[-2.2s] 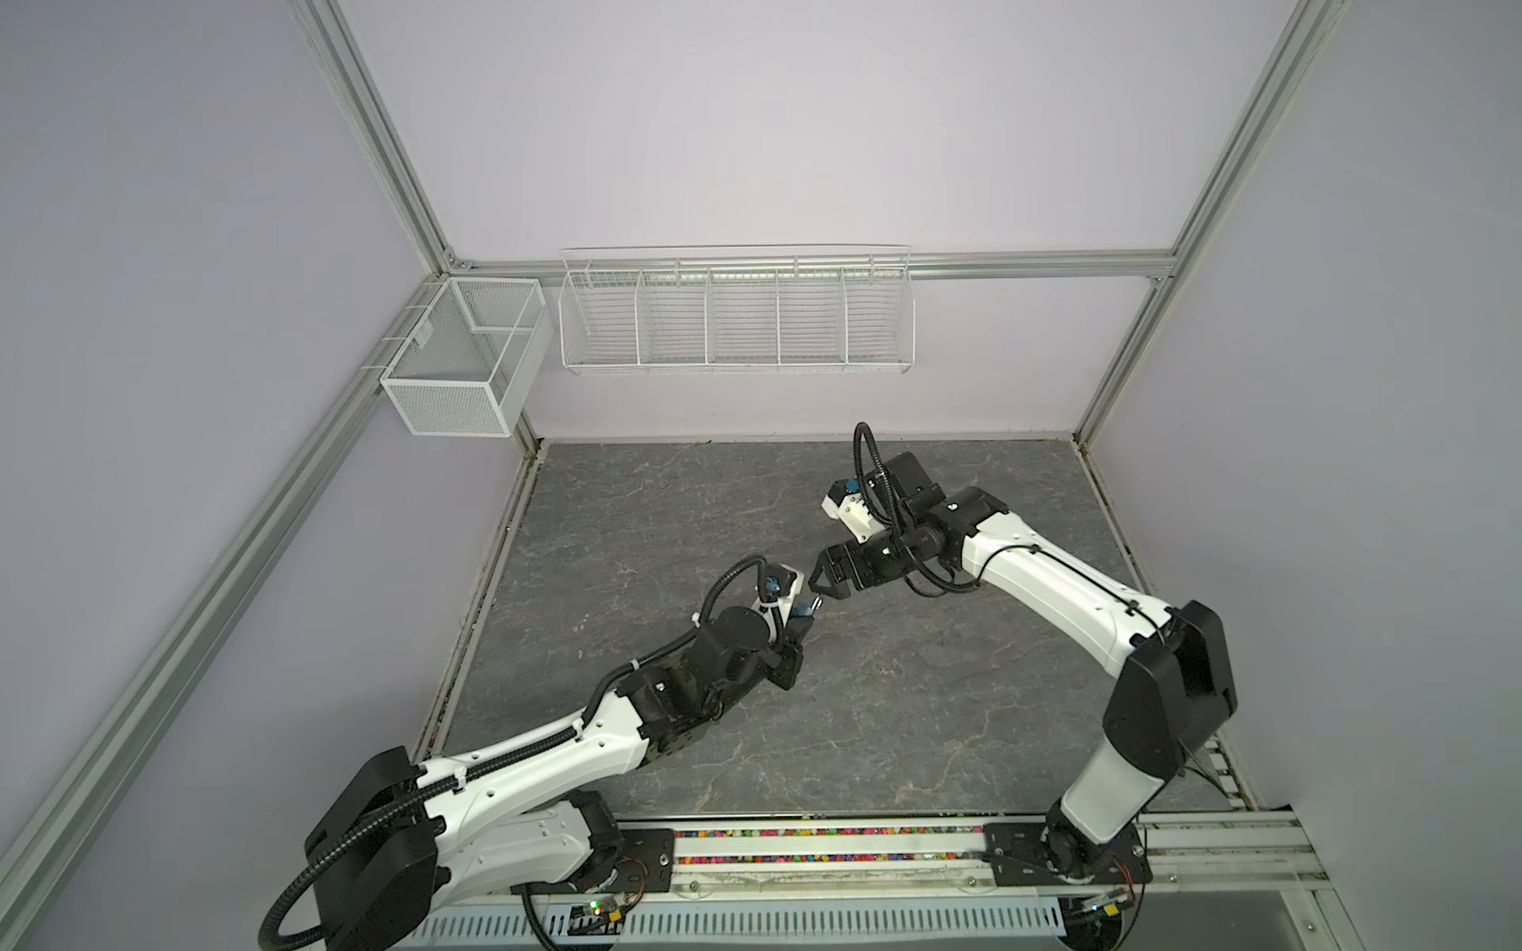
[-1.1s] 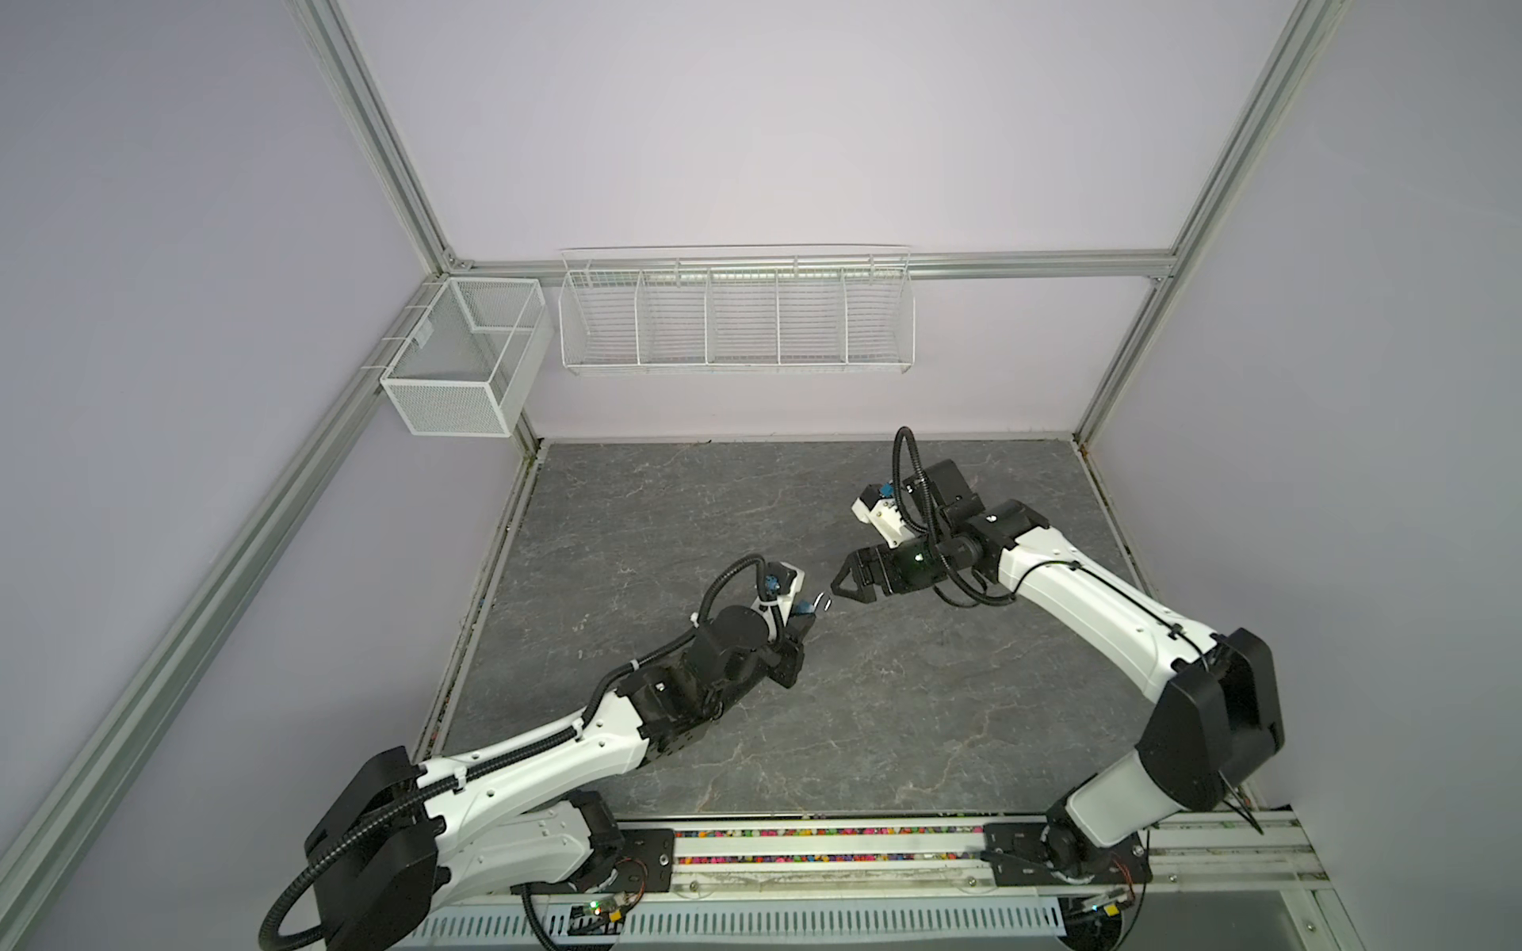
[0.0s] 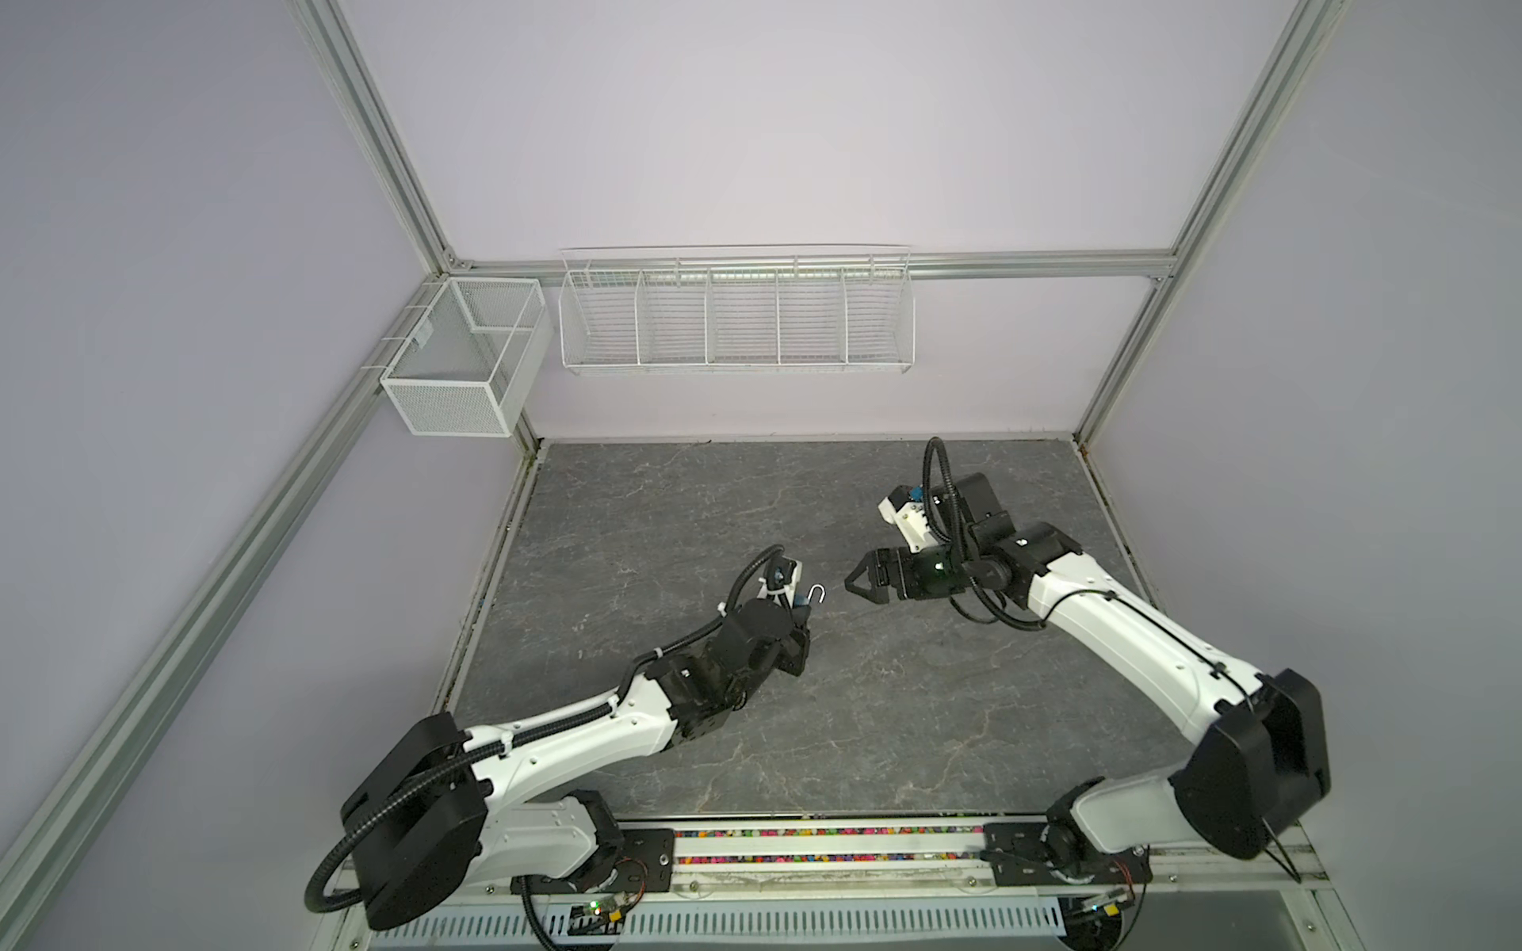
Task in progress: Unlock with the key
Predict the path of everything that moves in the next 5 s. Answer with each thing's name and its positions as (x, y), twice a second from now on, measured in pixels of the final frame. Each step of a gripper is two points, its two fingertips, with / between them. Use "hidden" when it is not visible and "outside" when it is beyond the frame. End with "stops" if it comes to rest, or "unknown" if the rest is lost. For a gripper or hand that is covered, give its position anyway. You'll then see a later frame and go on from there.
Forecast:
left gripper: (808, 613)/(794, 604) (849, 609)/(836, 600) (840, 609)/(826, 600) (823, 600)/(808, 591) (825, 594)/(803, 584) (804, 561)/(785, 549) (723, 602)/(705, 575) (697, 623)/(675, 587) (667, 637)/(643, 597) (656, 645)/(631, 605) (659, 646)/(635, 606)
right gripper: (844, 580)/(854, 592) (886, 564)/(895, 577) (908, 556)/(917, 570) (905, 550)/(915, 565) (900, 557)/(912, 571) (868, 599)/(880, 616) (783, 675)/(807, 706) (719, 725)/(734, 754) (687, 731)/(703, 762) (704, 724)/(717, 752) (728, 717)/(739, 739)

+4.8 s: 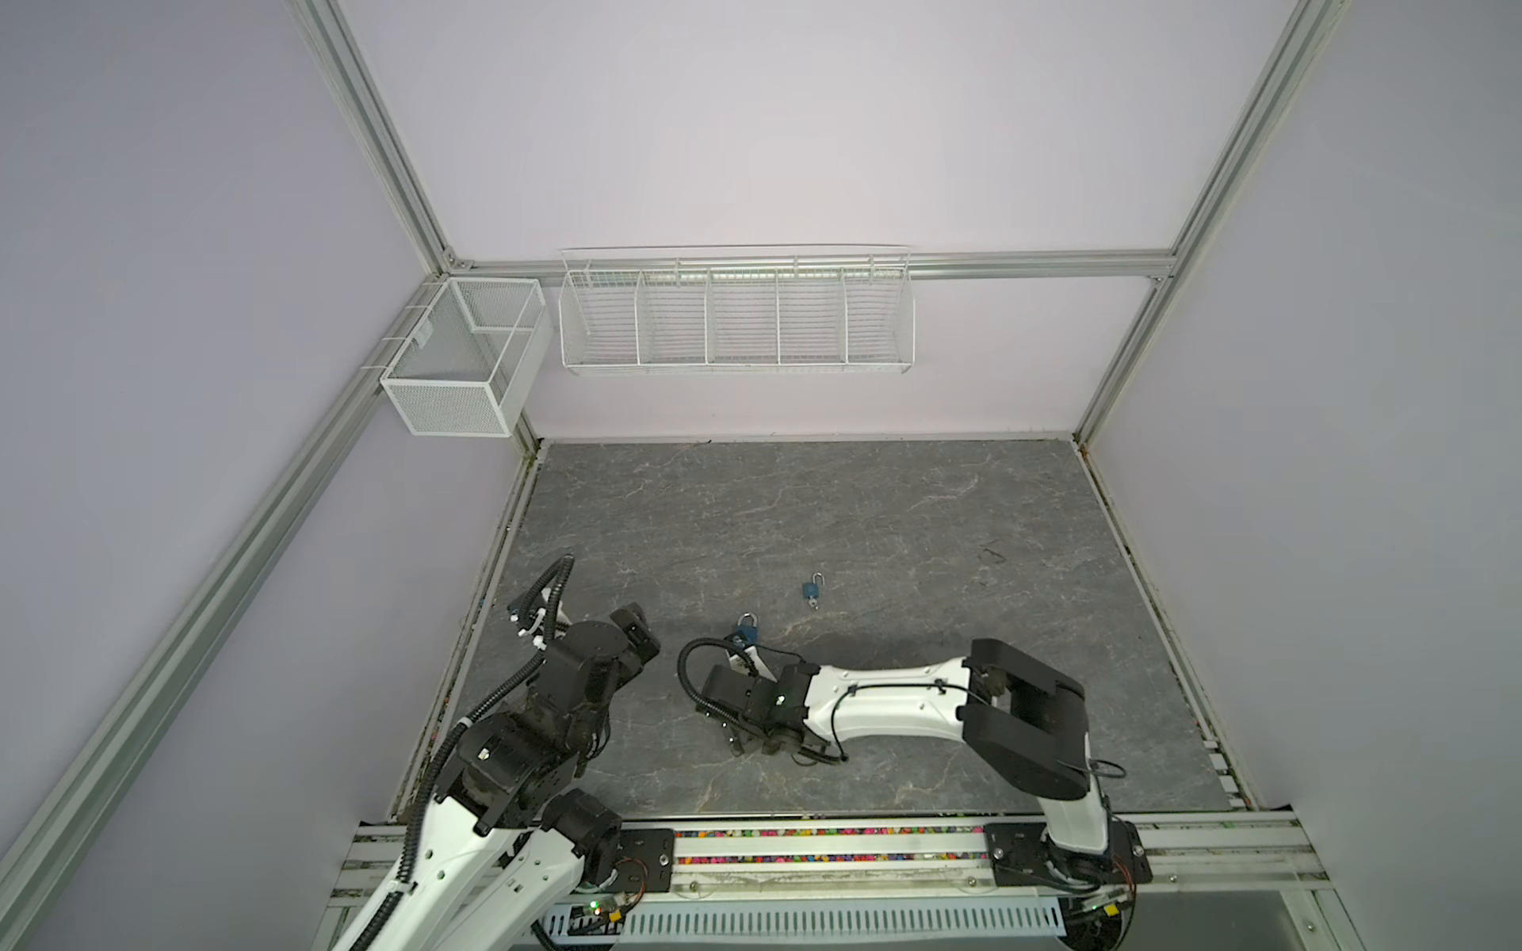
small silver key: hidden (733, 708) hidden hidden hidden hidden (726, 680) (725, 670) (727, 666) stops
left gripper: (656, 647)/(633, 606) (661, 643)/(637, 605) (660, 641)/(637, 603) (658, 646)/(634, 607) (656, 649)/(633, 609) (664, 651)/(649, 610) (682, 658)/(681, 619) (708, 662)/(717, 625) (721, 661)/(729, 628) stops
right gripper: (723, 716)/(735, 744) (734, 714)/(743, 728) (729, 703)/(739, 715) (727, 702)/(736, 714) (725, 701)/(735, 713) (731, 695)/(739, 706) (732, 681)/(739, 690) (730, 671)/(737, 681) (732, 669)/(737, 678) stops

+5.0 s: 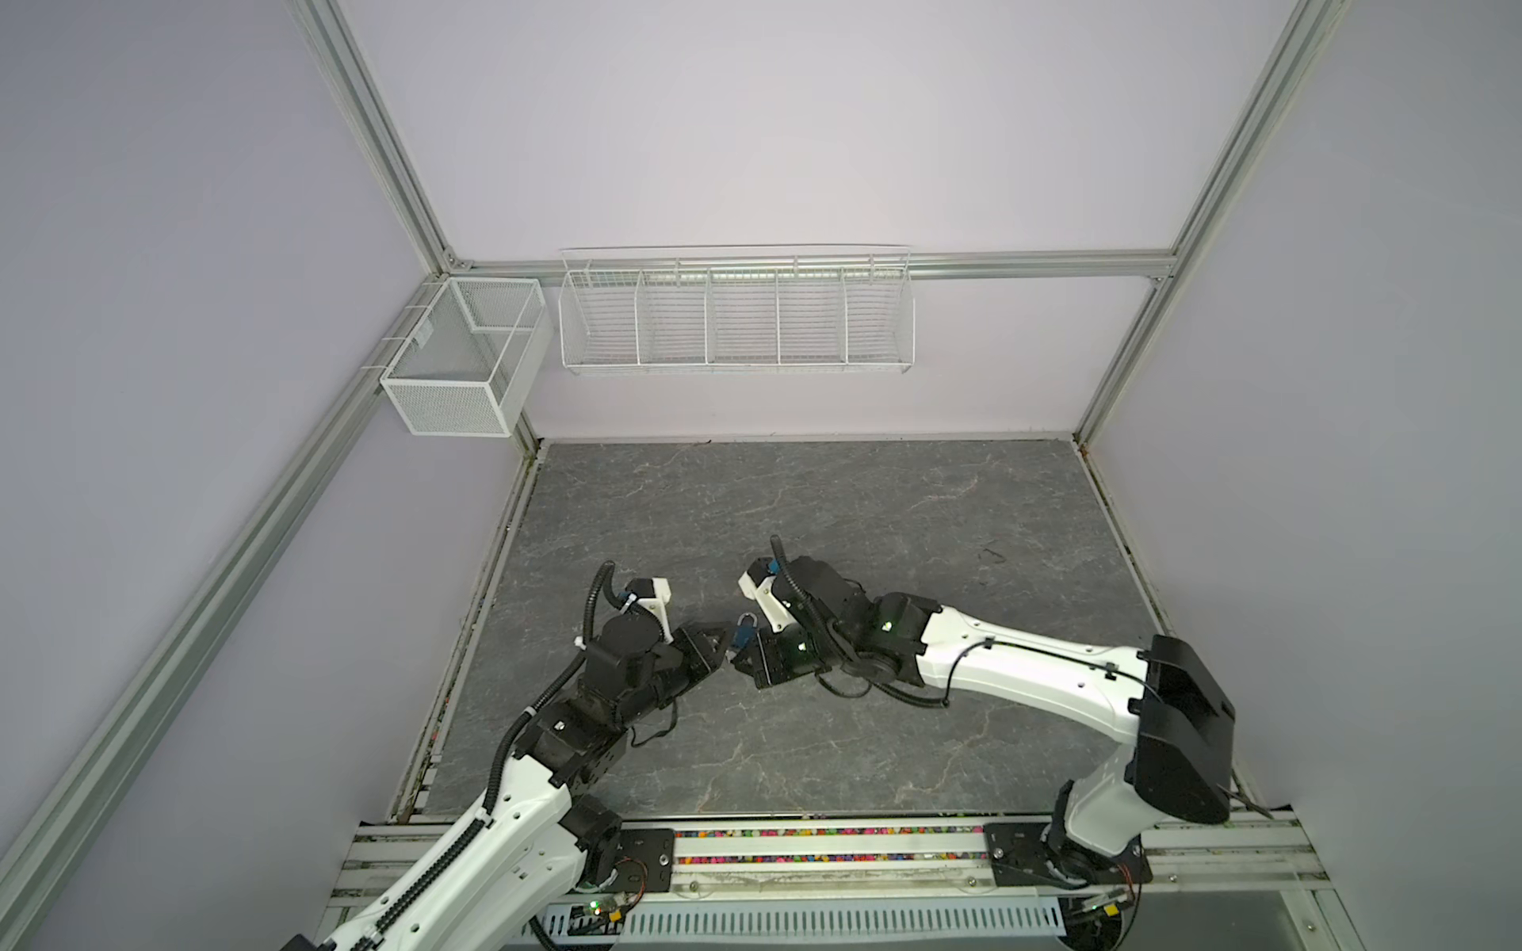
small silver key: (725, 656) (728, 649) (744, 633) (766, 611) (766, 598) (768, 593) (773, 587) (791, 595) (809, 602) stops
left gripper: (723, 651)/(730, 625) (724, 644)/(732, 616) (735, 631)/(746, 600) (752, 612)/(769, 578) (761, 595)/(777, 565) (765, 588)/(780, 561) (766, 581)/(780, 553) (752, 597)/(765, 557) (759, 628)/(756, 598) (766, 634)/(745, 621) (767, 638)/(738, 632)
right gripper: (730, 661)/(735, 668) (733, 655)/(738, 662) (750, 635)/(754, 642) (772, 609)/(774, 616) (769, 603)/(771, 610) (768, 600)/(770, 607) (773, 596)/(775, 603) (793, 609)/(796, 616) (811, 616)/(814, 623) stops

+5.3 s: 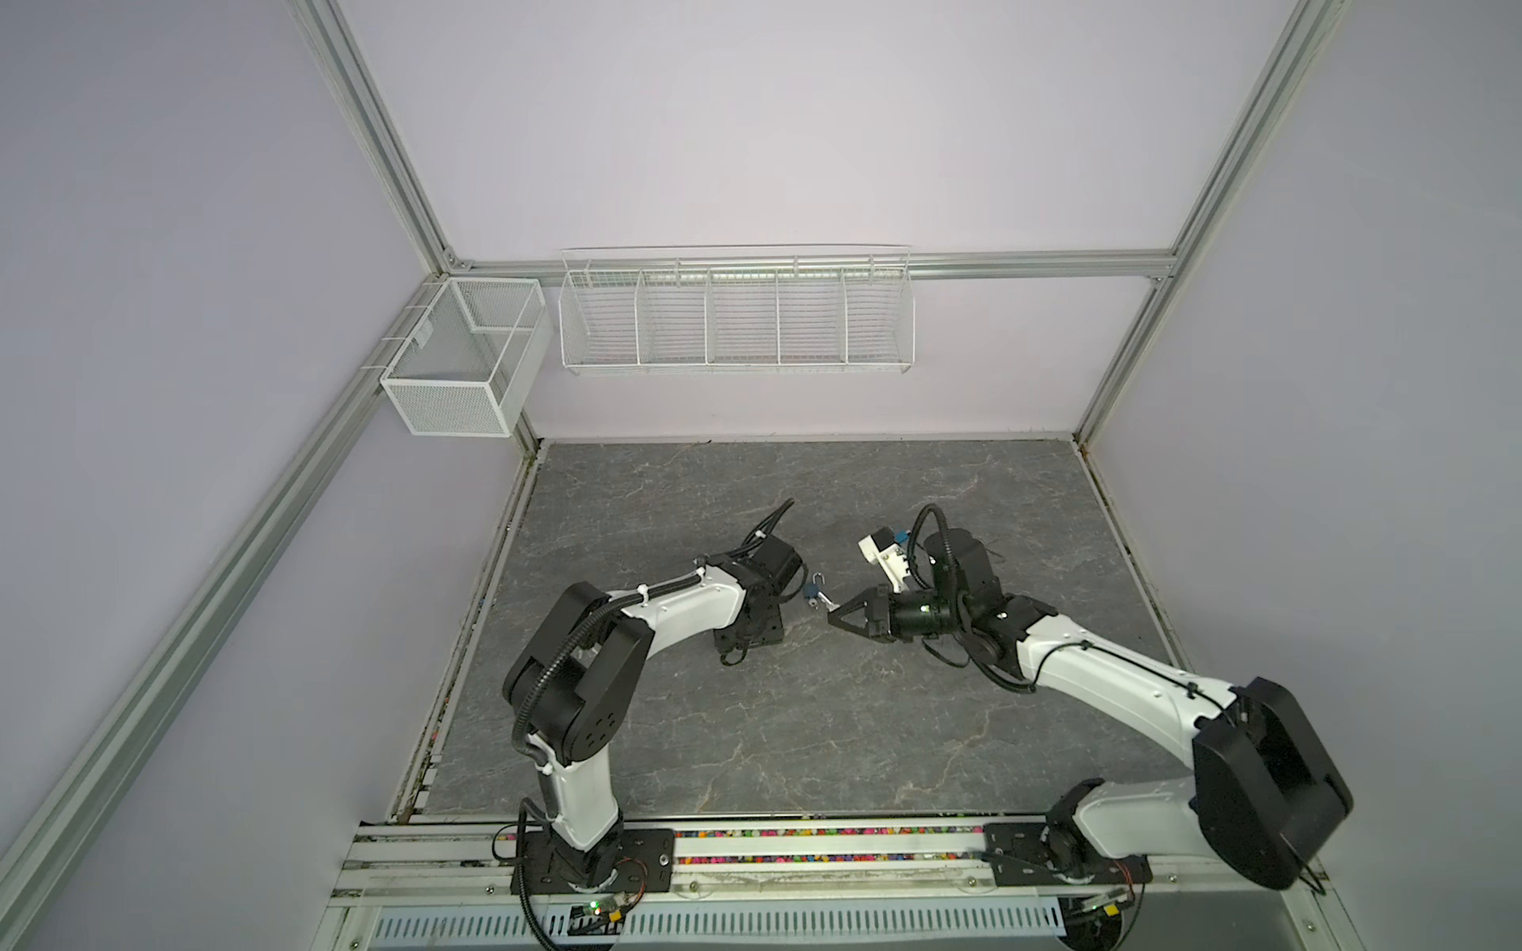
small silver key: (825, 599) (835, 604) (826, 613) (827, 620) (818, 625) (803, 619) (793, 609) (790, 604) stops
left gripper: (763, 640)/(737, 632) (756, 640)/(737, 632) (756, 640)/(737, 632) (773, 613)/(757, 605) (790, 589)/(776, 580) stops
right gripper: (828, 613)/(830, 621) (837, 618)/(840, 625) (828, 627)/(831, 634) (826, 633)/(827, 642) (815, 637)/(815, 645) (798, 629)/(797, 637) (788, 619)/(786, 626) (785, 614)/(783, 621) stops

